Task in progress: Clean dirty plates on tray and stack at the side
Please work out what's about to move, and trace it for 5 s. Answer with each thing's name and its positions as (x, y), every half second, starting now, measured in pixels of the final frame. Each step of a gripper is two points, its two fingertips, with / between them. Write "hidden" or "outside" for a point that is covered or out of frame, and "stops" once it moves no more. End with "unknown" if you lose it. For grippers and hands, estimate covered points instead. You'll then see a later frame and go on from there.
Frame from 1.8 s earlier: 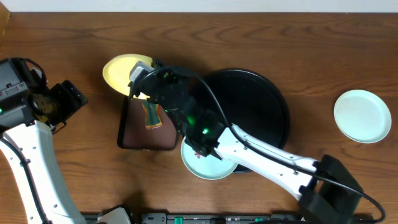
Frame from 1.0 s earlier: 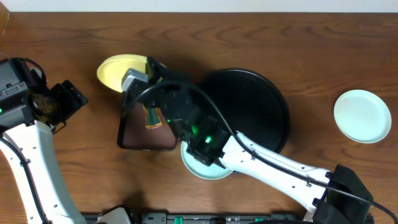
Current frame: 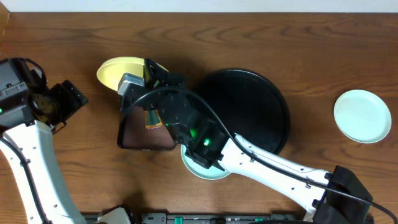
yellow plate: (134, 77) (135, 75) (150, 70) (173, 80) (271, 88) (370, 96) (363, 119) (363, 116) stops
pale green plate: (210, 151) (210, 151) (210, 151) (210, 151) (210, 151) (210, 151) (210, 151) (210, 151) (210, 151) (222, 134) (230, 118)
robot's left gripper: (54, 114)/(79, 95) (54, 114)/(79, 95) (54, 114)/(79, 95) (54, 114)/(78, 95) (54, 114)/(79, 95) (54, 114)/(79, 95) (54, 114)/(79, 95) (54, 114)/(78, 95) (54, 114)/(79, 95) (54, 114)/(78, 95) (87, 102)/(105, 85)
robot's right gripper: (147, 60)/(147, 60) (149, 60)/(149, 60) (172, 52)/(172, 52) (193, 61)/(193, 61) (310, 64)/(310, 64) (394, 120)/(394, 120) (384, 134)/(386, 140) (352, 92)/(361, 103) (235, 135)/(245, 132) (239, 137)/(239, 137) (256, 110)/(256, 110)

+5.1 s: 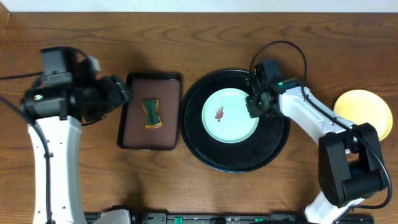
green and yellow sponge: (152, 114) (152, 114) (152, 114) (152, 114) (152, 114) (153, 116) (153, 117) (153, 120) stops
robot's left gripper: (104, 101)/(124, 87) (143, 96)/(170, 94) (137, 101)/(162, 96) (127, 112)/(149, 105) (149, 113)/(150, 113) (144, 117)/(154, 115) (151, 111)/(152, 111) (143, 108)/(153, 105) (155, 121)/(156, 120) (146, 115)/(156, 112) (153, 122)/(154, 121)

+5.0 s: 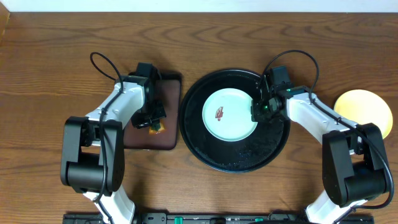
green and yellow sponge: (155, 121) (156, 121) (157, 123) (154, 122) (154, 120) (158, 111) (170, 100) (206, 103) (220, 112) (211, 113) (213, 112)
robot's left gripper: (153, 122)/(154, 121) (146, 113)/(159, 110) (155, 121)/(157, 120) (152, 111)/(154, 111) (154, 113)/(155, 113) (153, 112)/(154, 112) (153, 96)/(154, 96) (215, 91)/(217, 91) (231, 115)/(232, 115) (208, 106)/(209, 106) (231, 99)/(232, 99)

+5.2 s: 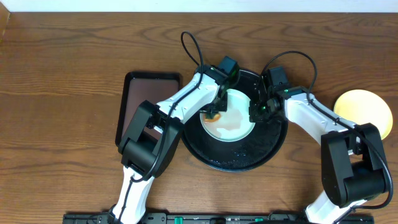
pale green plate: (228, 115) (227, 117) (226, 119) (226, 119) (226, 115) (182, 98) (146, 83) (142, 79) (146, 80) (150, 81) (152, 81)
green and yellow sponge: (213, 112) (193, 103) (162, 92) (144, 115) (143, 120) stops
robot's left gripper: (212, 108)/(214, 108) (197, 103)/(198, 104) (163, 83)/(164, 83) (137, 113)/(141, 112) (91, 110)/(117, 98) (75, 113)/(103, 98) stops
robot's right gripper: (255, 117)/(255, 117) (252, 118)/(252, 118) (254, 118)/(254, 118) (254, 116)/(254, 116) (253, 113)/(253, 113) (218, 62)/(218, 62) (166, 67)/(166, 67) (152, 58)/(152, 58) (152, 61)/(152, 61) (150, 65)/(150, 65) (148, 66)/(148, 66)

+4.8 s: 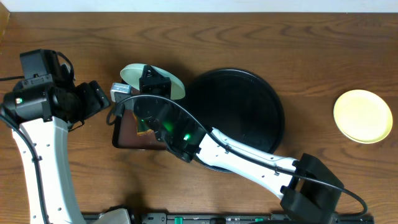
pale green plate: (152, 82) (151, 80) (157, 80) (154, 79) (153, 83) (151, 84) (168, 81) (255, 68) (310, 78) (343, 101) (363, 116)
robot's right gripper: (148, 67)/(148, 67) (147, 64)/(147, 64) (153, 64)/(153, 64) (151, 63)/(151, 63) (147, 69)/(147, 69) (147, 68)/(147, 68) (162, 68)/(162, 68) (275, 53)/(275, 53) (373, 105)/(373, 105) (386, 120)/(394, 134) (336, 72)/(354, 77)

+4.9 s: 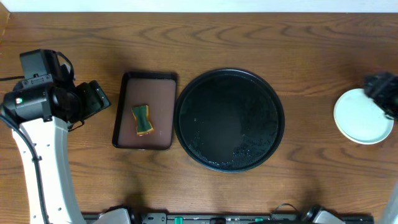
robot's left gripper: (75, 113)/(103, 97) (75, 113)/(103, 97) (75, 113)/(103, 97) (75, 113)/(103, 98) (75, 113)/(103, 98) (75, 113)/(103, 98) (87, 90)/(120, 83) (95, 130)/(125, 124) (102, 131)/(129, 125) stops
robot's right gripper: (360, 75)/(374, 85) (287, 112)/(319, 102) (312, 117)/(353, 115) (306, 130)/(342, 133) (301, 125)/(335, 129) stops

